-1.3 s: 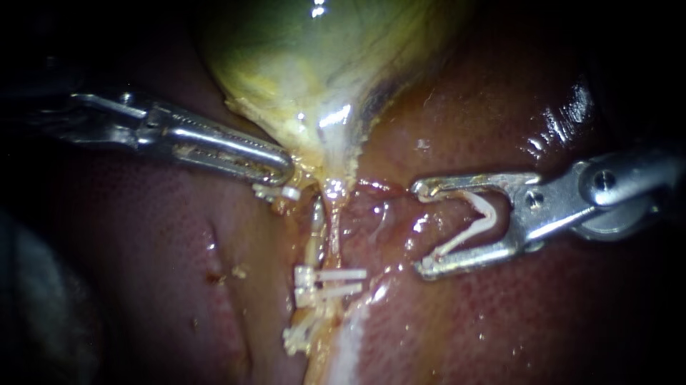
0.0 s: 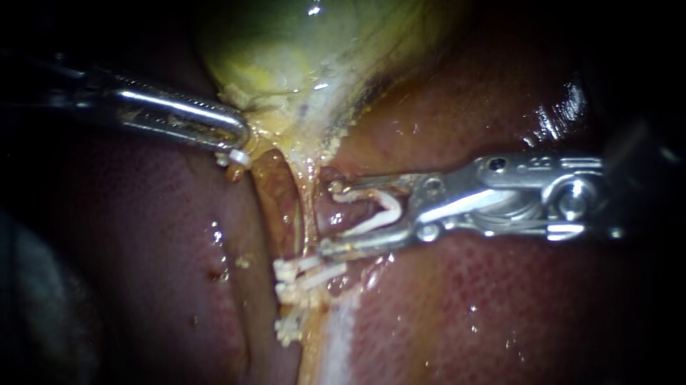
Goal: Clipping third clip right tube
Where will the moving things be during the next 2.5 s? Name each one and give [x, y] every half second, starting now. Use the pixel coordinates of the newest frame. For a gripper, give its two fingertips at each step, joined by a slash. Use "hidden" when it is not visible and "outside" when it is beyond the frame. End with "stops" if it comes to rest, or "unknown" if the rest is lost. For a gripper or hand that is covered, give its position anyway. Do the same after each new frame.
white surgical clip: [367, 215] [328, 208] [294, 196] [286, 177] [286, 171] [287, 165]
thin tissue tube: [311, 227] [310, 227] [309, 223] [307, 212] stops
right gripper: [329, 187]/[319, 249] [294, 185]/[278, 236] [262, 176]/[242, 219] [248, 158]/[231, 197] [244, 161]/[233, 185] [241, 159]/[236, 172]

